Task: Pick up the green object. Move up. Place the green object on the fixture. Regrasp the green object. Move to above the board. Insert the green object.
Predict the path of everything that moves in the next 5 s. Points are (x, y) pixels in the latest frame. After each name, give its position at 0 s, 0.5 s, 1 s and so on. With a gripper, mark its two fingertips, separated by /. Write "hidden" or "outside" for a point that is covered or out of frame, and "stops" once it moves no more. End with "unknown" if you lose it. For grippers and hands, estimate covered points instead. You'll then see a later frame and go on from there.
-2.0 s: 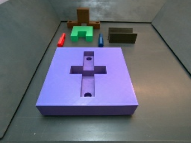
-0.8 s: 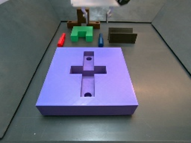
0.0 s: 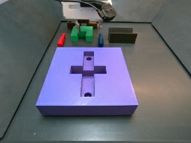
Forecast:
green U-shaped block: (82, 33) (82, 33) (82, 33) (82, 33) (81, 33) (81, 33) (80, 33) (79, 29) (80, 23) (86, 21) (97, 20)
gripper: (97, 33)/(80, 33) (98, 34)/(80, 34) (97, 36)/(80, 35) (97, 38)/(80, 37) (93, 39)/(83, 38) (92, 39)/(84, 39) (92, 39)/(84, 39) (91, 39)/(83, 38) (90, 29)/(82, 28) (98, 25)/(90, 25) (109, 21)/(100, 22)

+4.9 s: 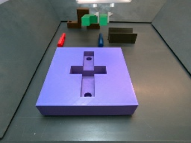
green U-shaped block: (94, 20) (106, 21) (115, 21) (120, 24) (120, 28) (120, 31) stops
gripper: (107, 22)/(98, 22) (119, 20)/(110, 21) (131, 18)/(122, 20) (134, 19)/(125, 20) (133, 27)/(124, 27) (137, 29)/(121, 29) (146, 18)/(126, 19) outside/(140, 1) outside/(141, 0) (159, 7)/(137, 8) (148, 12)/(127, 12)

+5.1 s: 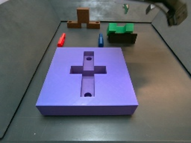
gripper: (146, 13)/(126, 12) (143, 18)/(124, 17) (142, 23)/(123, 23) (138, 29)/(120, 29) (137, 30)/(120, 30) (137, 29)/(119, 29) (132, 30)/(124, 29) (133, 29)/(125, 29) (133, 29)/(125, 29) (133, 28)/(125, 28) outside

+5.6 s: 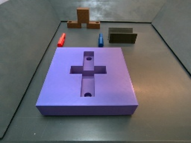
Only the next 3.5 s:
green U-shaped block: hidden hidden hidden hidden (83, 12) (91, 35) (89, 54) (88, 57)
gripper: outside outside outside outside (111, 3)/(92, 3) (121, 35)/(105, 35) (110, 51)/(95, 52) (108, 54)/(94, 54)

